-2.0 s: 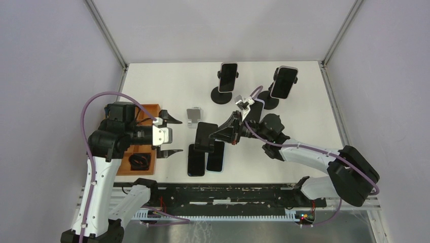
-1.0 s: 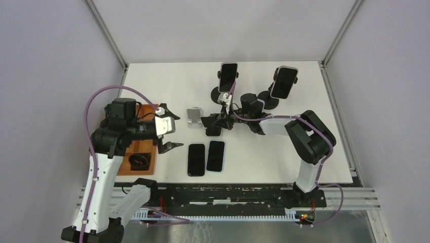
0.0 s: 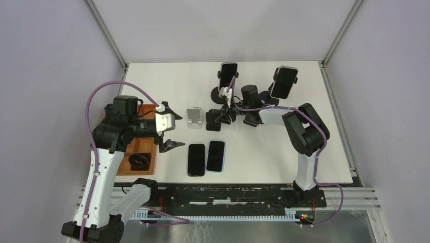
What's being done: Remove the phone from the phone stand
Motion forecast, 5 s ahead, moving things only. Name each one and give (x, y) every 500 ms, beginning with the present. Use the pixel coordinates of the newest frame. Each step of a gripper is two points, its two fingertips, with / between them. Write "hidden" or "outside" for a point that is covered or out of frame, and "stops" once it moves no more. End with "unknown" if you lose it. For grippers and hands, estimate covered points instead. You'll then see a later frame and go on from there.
phone in lavender case: (254, 110) (254, 110) (254, 110) (254, 111) (253, 111) (251, 110) (250, 111) (240, 121) (233, 136) (215, 148) (195, 148)
black folding phone stand: (252, 116) (252, 116) (252, 116) (252, 116) (251, 116) (250, 116) (248, 117) (235, 127) (224, 141) (202, 154) (182, 160)
robot's left gripper: (182, 119)/(185, 143) (181, 118)/(184, 143) (173, 107)/(183, 129) (167, 102)/(180, 120) (169, 104)/(181, 123) (174, 106)/(185, 124) (175, 108)/(185, 126) (177, 110)/(186, 130) (179, 117)/(185, 139) (181, 123)/(186, 147) (183, 135)/(184, 158)
robot's right gripper: (216, 120)/(217, 115) (223, 123)/(229, 107) (246, 117)/(262, 108) (253, 121)/(268, 116) (251, 115)/(258, 112) (249, 113)/(255, 111) (249, 113)/(250, 113) (239, 126)/(239, 125) (230, 143)/(230, 142) (208, 154)/(207, 152) (193, 154)/(193, 152)

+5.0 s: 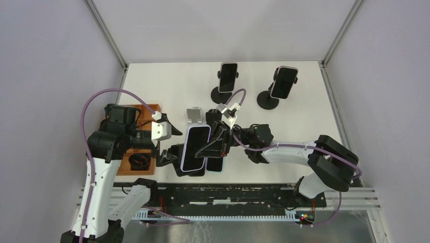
phone in lavender case: (196, 148) (191, 149) (189, 144) (197, 143) (215, 133) (237, 152) (239, 161) (237, 161) (237, 161) stops
robot's left gripper: (183, 134)/(184, 158) (183, 144)/(183, 151) (181, 144)/(181, 146) stops
robot's right gripper: (194, 154)/(193, 152) (190, 155)/(189, 153) (187, 150)/(185, 146) (190, 134)/(189, 132) (210, 121)/(210, 120) (233, 150)/(234, 149) (232, 156)/(234, 155) (229, 153)/(233, 154) (228, 142)/(241, 142) (238, 157)/(251, 156) (233, 168)/(244, 166)

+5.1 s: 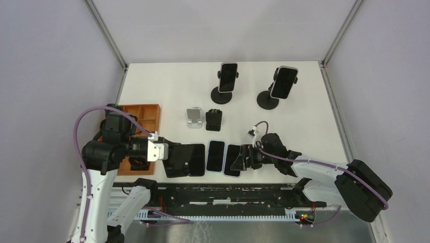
black folding phone stand: (177, 160) (177, 161) (181, 159) (182, 158) (190, 156) (221, 133) (229, 128) (231, 122) stops
robot's left gripper: (181, 146)/(181, 148) (181, 146)/(181, 148) (184, 145)/(184, 147) (185, 143)/(185, 145) (184, 136)/(184, 156) (182, 131)/(183, 156) (181, 131)/(182, 156) (181, 130)/(182, 155) (182, 129)/(183, 154) (182, 129)/(183, 154) (181, 123)/(183, 148)
robot's right gripper: (231, 168)/(242, 166) (224, 146)/(236, 138) (201, 155)/(203, 142) (188, 156)/(187, 152) (192, 151)/(192, 151) (225, 128)/(225, 128) (231, 125)/(231, 125) (230, 118)/(230, 118) (232, 119)/(233, 115) (234, 118)/(241, 105) (232, 103)/(242, 94)

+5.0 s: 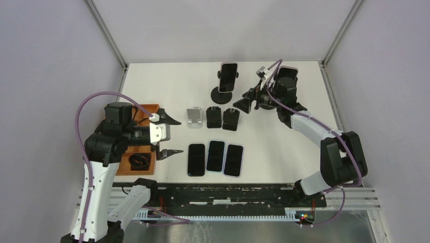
black phone in clear pinkish case: (228, 77) (228, 77) (228, 77) (226, 77) (223, 78) (219, 77) (217, 65) (220, 79) (214, 113) (209, 129) (195, 138)
black round-base clamp stand: (224, 87) (224, 87) (224, 87) (223, 87) (221, 88) (219, 88) (215, 79) (212, 92) (206, 130) (199, 145) (188, 154)
robot's left gripper: (181, 124)/(183, 149) (171, 111)/(180, 135) (169, 108)/(179, 132) (172, 110)/(180, 133) (171, 112)/(180, 136) (170, 117)/(179, 141) (170, 109)/(182, 131) (174, 107)/(186, 127) (184, 119)/(191, 138) (189, 129)/(192, 150) (192, 132)/(192, 152)
robot's right gripper: (233, 104)/(242, 96) (226, 81)/(240, 71) (223, 68)/(238, 58) (221, 73)/(231, 65) (221, 72)/(223, 70) (220, 70)/(221, 70) (220, 60)/(221, 59) (228, 58)/(229, 57) (217, 105)/(218, 104) (214, 117)/(214, 116) (194, 125)/(194, 124)

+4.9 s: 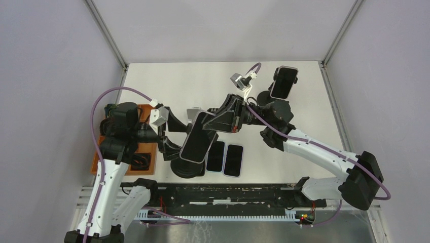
black phone in clear pinkish case: (199, 137) (186, 142) (187, 148) (187, 148) (186, 151) (187, 151) (193, 146) (221, 113) (234, 136) (244, 153) (250, 158)
black round-base clamp stand: (191, 153) (180, 157) (177, 156) (178, 155) (180, 158) (180, 160) (176, 159) (178, 163) (177, 159) stops
robot's left gripper: (191, 131)/(192, 152) (192, 135)/(191, 148) (190, 142)/(190, 148) (190, 140)/(189, 146) (189, 144)/(189, 150) (188, 148)/(187, 154) (188, 148)/(188, 154) (184, 154)/(183, 159) (181, 156)/(180, 161) (181, 151)/(180, 156) (181, 151)/(180, 156)
robot's right gripper: (202, 125)/(202, 124) (188, 128)/(187, 127) (192, 133)/(191, 129) (198, 143)/(194, 137) (186, 140)/(185, 139) (186, 138)/(185, 136) (194, 134)/(193, 133) (221, 106)/(221, 104) (228, 107)/(228, 106) (246, 149)/(247, 149) (251, 148)/(252, 148)

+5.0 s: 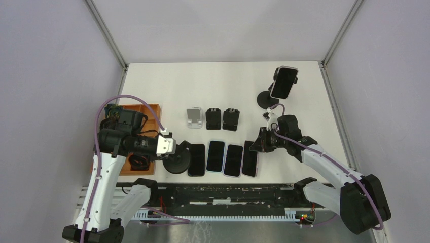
black round-base clamp stand: (177, 158) (177, 157) (179, 156) (179, 156) (179, 157) (179, 159) (185, 152) (202, 112) (210, 82) stops
robot's left gripper: (181, 151)/(180, 156) (181, 150)/(180, 155) (182, 149)/(182, 154) (182, 148)/(182, 153) (182, 150)/(181, 155) (182, 152)/(182, 157) (183, 140)/(181, 165) (175, 122)/(180, 147) (174, 125)/(180, 149) (175, 130)/(180, 154) (175, 131)/(180, 154)
robot's right gripper: (251, 148)/(253, 148) (253, 148)/(263, 148) (239, 137)/(250, 132) (195, 153)/(196, 136) (182, 158)/(183, 143) (178, 153)/(177, 150) (184, 142)/(184, 138) (206, 97)/(208, 94) (208, 72)/(210, 70) (209, 71)/(211, 70) (204, 70)/(214, 65)

